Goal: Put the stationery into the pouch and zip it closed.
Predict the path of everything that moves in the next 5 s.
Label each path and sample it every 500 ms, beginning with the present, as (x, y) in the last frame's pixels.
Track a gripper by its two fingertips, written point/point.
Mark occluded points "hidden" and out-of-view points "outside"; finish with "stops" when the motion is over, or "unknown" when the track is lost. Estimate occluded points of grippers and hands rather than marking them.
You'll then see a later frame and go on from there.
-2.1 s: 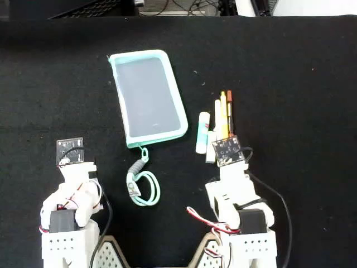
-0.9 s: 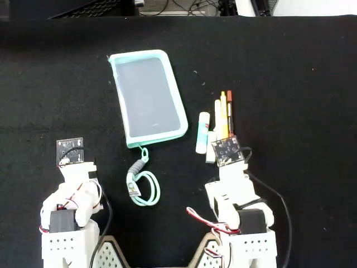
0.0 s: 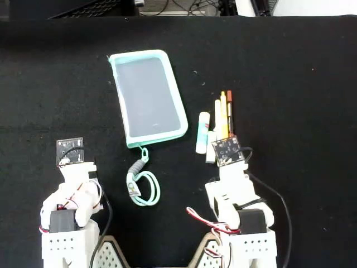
mint translucent zipper pouch: (148, 98) (148, 98) (148, 98) (148, 98) (148, 98) (149, 100) (152, 103) (155, 106) stops
left gripper: (88, 166)/(95, 161) (88, 166)/(95, 161) (88, 166)/(95, 161) (75, 172)/(82, 167) (62, 177)/(68, 173) (55, 180)/(60, 176) stops
right gripper: (214, 176)/(225, 172) (191, 154)/(237, 146) (164, 138)/(215, 116) (152, 142)/(193, 123) (141, 147)/(171, 131) (140, 151)/(162, 138) (157, 156)/(174, 146) (173, 161)/(185, 154) (163, 159)/(181, 146) (172, 177)/(184, 167) (167, 163)/(185, 151)

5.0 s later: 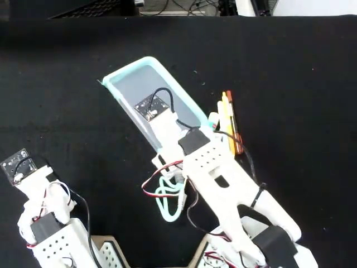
mint translucent zipper pouch: (155, 106) (155, 106) (157, 100) (158, 100) (158, 112) (154, 116) (150, 114) (146, 113) (144, 113) stops
left gripper: (55, 180)/(60, 176) (55, 180)/(60, 176) (62, 176)/(68, 173) (69, 159)/(75, 157) (75, 123)/(82, 122) (72, 107)/(86, 107) (61, 109)/(88, 104) (59, 107)/(90, 96) (69, 107)/(100, 96) (80, 106)/(110, 98) (91, 106)/(121, 101)
right gripper: (167, 163)/(185, 151) (173, 165)/(181, 160) (185, 152)/(192, 148) (186, 134)/(192, 129) (172, 107)/(179, 101) (157, 95)/(163, 90) (145, 89)/(151, 84) (136, 88)/(142, 82) (128, 96)/(134, 90) (126, 95)/(132, 89) (124, 95)/(130, 88)

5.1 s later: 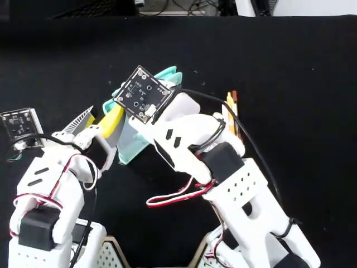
mint translucent zipper pouch: (143, 112) (144, 112) (145, 112) (147, 111) (148, 111) (147, 110) (144, 107) (140, 104) (142, 110) (140, 113) (129, 109)
left gripper: (93, 106)/(123, 101) (86, 108)/(116, 102) (82, 109)/(111, 102) (89, 103)/(115, 98) (96, 97)/(120, 94) (99, 94)/(119, 93) (97, 97)/(110, 97) (95, 100)/(102, 100) (104, 101)/(109, 100) (101, 100)/(107, 99) (82, 98)/(87, 97)
right gripper: (124, 94)/(130, 88) (125, 93)/(131, 87) (127, 92)/(133, 86) (130, 92)/(135, 84) (133, 91)/(137, 82) (135, 90)/(140, 80) (136, 88)/(141, 78) (138, 85)/(143, 75) (138, 85)/(142, 75) (146, 82)/(150, 71) (163, 76)/(167, 65)

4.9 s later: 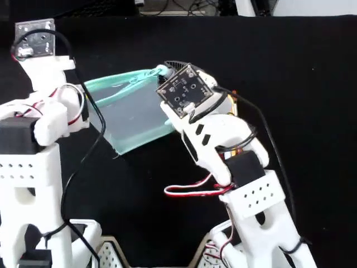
mint translucent zipper pouch: (132, 110) (120, 104) (123, 107) (126, 110) (129, 112) (131, 115) (133, 117) (135, 114) (127, 117) (120, 120) (118, 119)
left gripper: (83, 97)/(88, 97) (79, 99)/(84, 98) (83, 101)/(88, 100) (86, 102)/(91, 101) (89, 103)/(94, 102) (90, 104)/(95, 102) (88, 104)/(93, 103) stops
right gripper: (162, 75)/(166, 64) (166, 80)/(171, 68) (174, 89)/(179, 78) (182, 98)/(187, 88) (191, 100)/(198, 89) (187, 115)/(208, 87) (199, 112)/(231, 86) (229, 90)/(264, 85) (227, 95)/(258, 90) (225, 100)/(251, 96) (222, 105)/(244, 100)

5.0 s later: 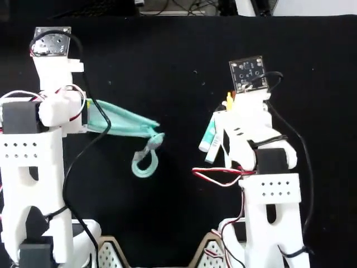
mint translucent zipper pouch: (118, 119) (110, 126) (109, 123) (105, 99) (109, 83) (108, 83) (108, 83) (109, 83) (114, 87) (115, 85) (124, 84)
left gripper: (86, 105)/(91, 104) (86, 104)/(91, 103) (83, 100)/(88, 99) (75, 79)/(80, 76) (76, 64)/(81, 61) (77, 64)/(81, 61) (76, 64)/(81, 61) (78, 63)/(82, 60) (85, 65)/(90, 63) (86, 64)/(90, 61) (99, 63)/(103, 61)
right gripper: (222, 105)/(244, 100) (209, 109)/(234, 102) (195, 116)/(228, 100) (169, 120)/(204, 98) (148, 119)/(186, 93) (131, 118)/(167, 90) (126, 124)/(160, 93) (119, 124)/(151, 90) (127, 119)/(137, 106) (122, 132)/(145, 105) (125, 126)/(146, 103)

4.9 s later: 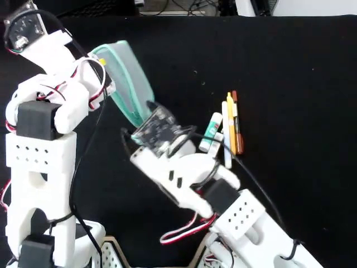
mint translucent zipper pouch: (124, 84) (124, 92) (127, 106) (135, 110) (141, 109) (140, 99) (141, 97) (146, 114) (150, 128) stops
left gripper: (99, 63)/(103, 60) (102, 73)/(106, 71) (106, 93)/(111, 92) (107, 102)/(112, 101) (109, 103)/(115, 103) (97, 100)/(110, 103) (74, 91)/(97, 95) (78, 88)/(97, 89) (105, 99)/(114, 99) (107, 106)/(112, 107) (108, 112)/(113, 113)
right gripper: (122, 129)/(147, 102) (138, 118)/(145, 111) (147, 122)/(153, 116) (157, 122)/(163, 115) (162, 119)/(167, 113) (159, 113)/(164, 106) (158, 115)/(163, 108) (161, 133)/(166, 123) (160, 149)/(164, 136) stops

